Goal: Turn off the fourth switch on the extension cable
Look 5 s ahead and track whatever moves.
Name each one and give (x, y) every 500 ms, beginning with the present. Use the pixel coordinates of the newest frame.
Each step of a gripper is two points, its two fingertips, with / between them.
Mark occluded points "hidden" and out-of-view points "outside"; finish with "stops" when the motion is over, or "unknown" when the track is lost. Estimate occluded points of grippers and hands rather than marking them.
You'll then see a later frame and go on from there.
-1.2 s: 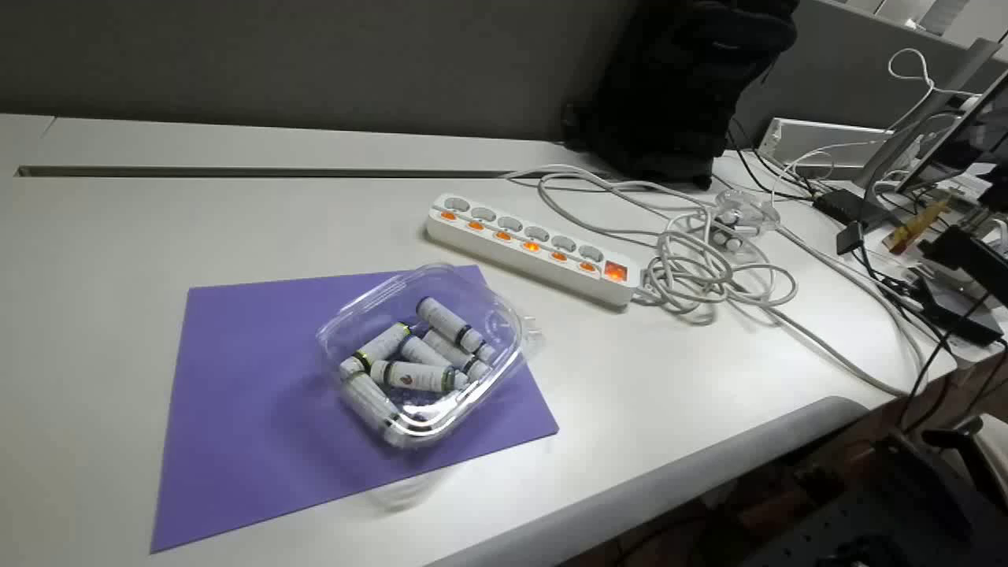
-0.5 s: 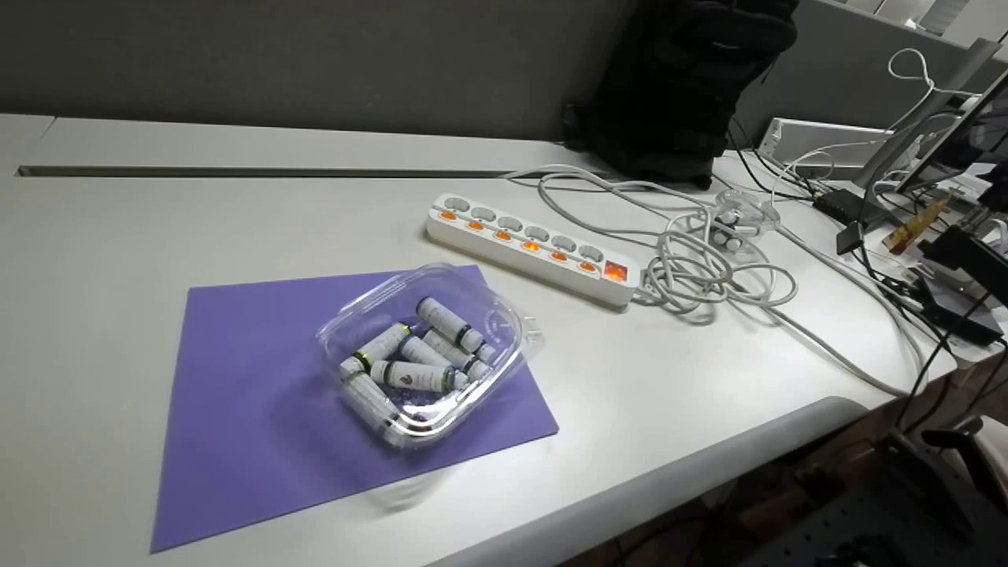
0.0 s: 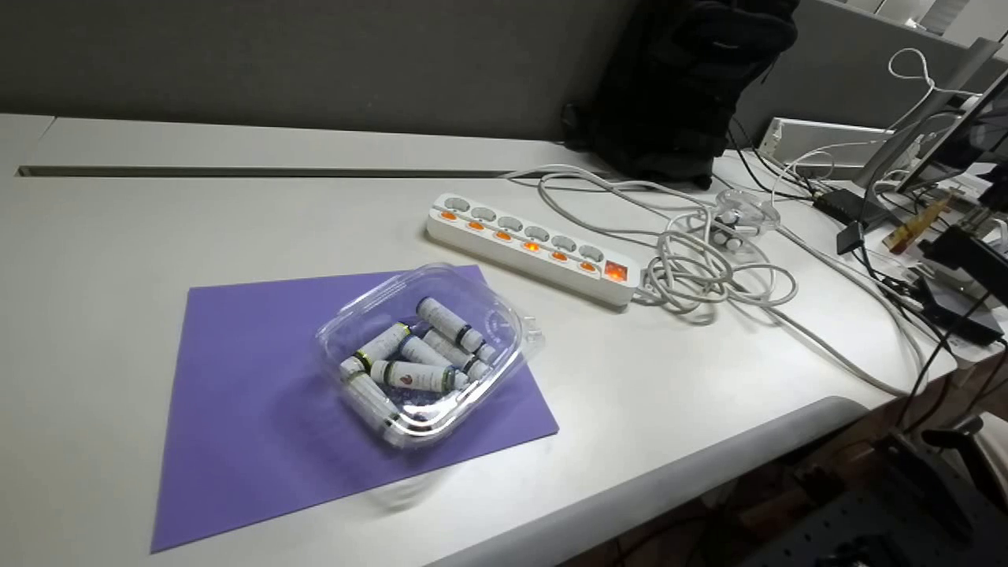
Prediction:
black robot gripper: outside (719, 50)/(750, 77) (676, 98)/(710, 124) (649, 149)/(661, 163) (647, 170)/(653, 174) (641, 188)/(646, 191) (608, 208)/(612, 212) (570, 229)/(573, 233) (547, 238)/(547, 242) (535, 244)/(535, 248) (530, 250)/(531, 254)

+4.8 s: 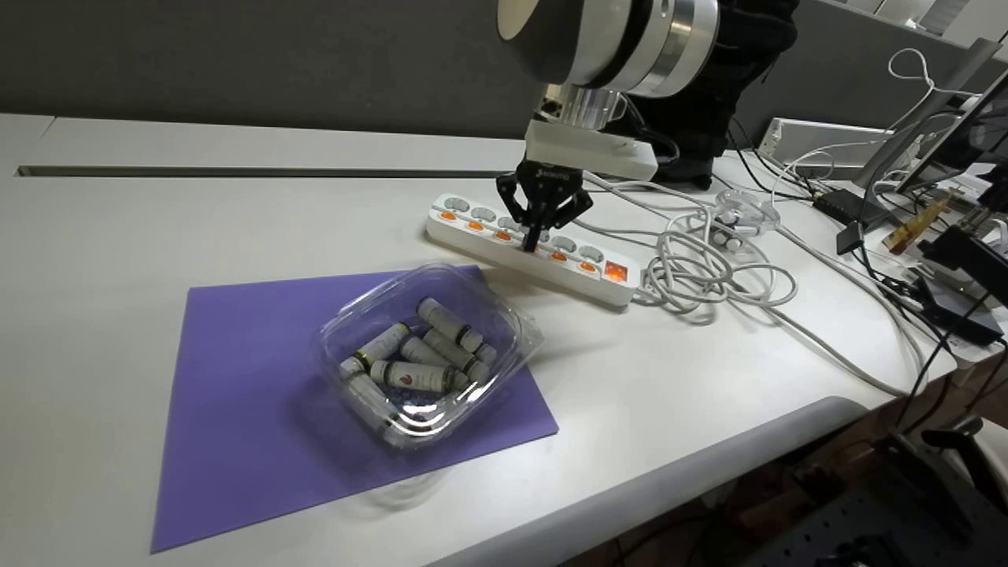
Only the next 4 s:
white power strip: (532, 249) (539, 254) (547, 260) (564, 268) stops
black robot gripper: (528, 249)/(528, 252) (535, 253)/(536, 256) (542, 257)/(545, 260) (561, 261)/(564, 264) (561, 257)/(564, 260) (561, 260)/(565, 263) stops

